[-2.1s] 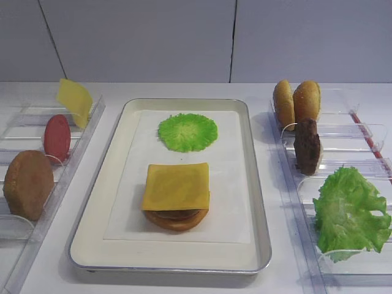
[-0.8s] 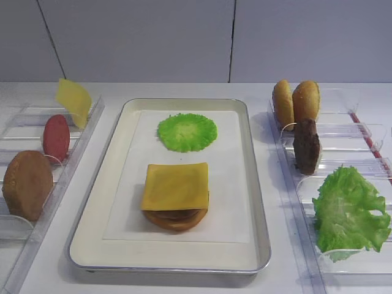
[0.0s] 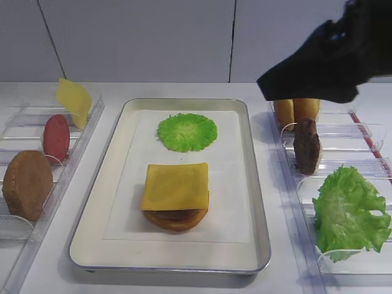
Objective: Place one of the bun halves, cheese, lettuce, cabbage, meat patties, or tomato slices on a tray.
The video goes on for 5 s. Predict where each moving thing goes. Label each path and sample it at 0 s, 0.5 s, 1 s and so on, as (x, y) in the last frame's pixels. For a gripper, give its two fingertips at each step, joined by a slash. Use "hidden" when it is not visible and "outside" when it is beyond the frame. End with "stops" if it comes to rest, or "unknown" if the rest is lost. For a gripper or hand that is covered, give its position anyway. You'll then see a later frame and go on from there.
sesame top bun: (284, 105) (284, 105) (284, 105) (284, 105) (284, 105) (284, 105) (284, 105) (283, 103) (282, 97) (282, 91) (282, 58)
robot's right gripper: (268, 78)/(294, 59) (244, 69)/(277, 56) (253, 65)/(288, 58) (262, 79)/(293, 75) (260, 91)/(287, 87) (262, 96)/(288, 91) (267, 93)/(287, 90) (270, 93)/(284, 90) (267, 78)/(282, 77) (268, 78)/(282, 78) (266, 36)/(282, 36)

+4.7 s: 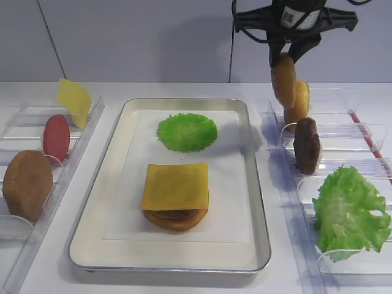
sesame top bun: (284, 80) (281, 49) (274, 106) (250, 143) (200, 146) (183, 160) (176, 163) (174, 173) stops
robot's right gripper: (269, 65)/(284, 65) (264, 21)/(280, 23) (292, 80)/(310, 83) (235, 115)/(249, 122) (193, 112)/(203, 123) (193, 137)/(199, 148) (179, 138)/(186, 149) (181, 144)/(188, 153) (181, 143)/(188, 154) (179, 135)/(185, 145) (178, 142)/(185, 153)

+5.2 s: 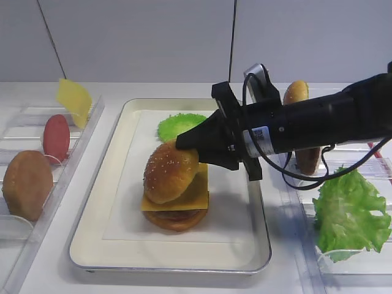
sesame top bun: (171, 171) (178, 179) stops
robot's right gripper: (178, 142)/(184, 153) (176, 147)/(193, 169) (176, 145)/(195, 164) (180, 152)/(201, 165) (195, 147)/(218, 153) (244, 87)/(269, 80) (280, 50)/(312, 41) (361, 41)/outside outside stops

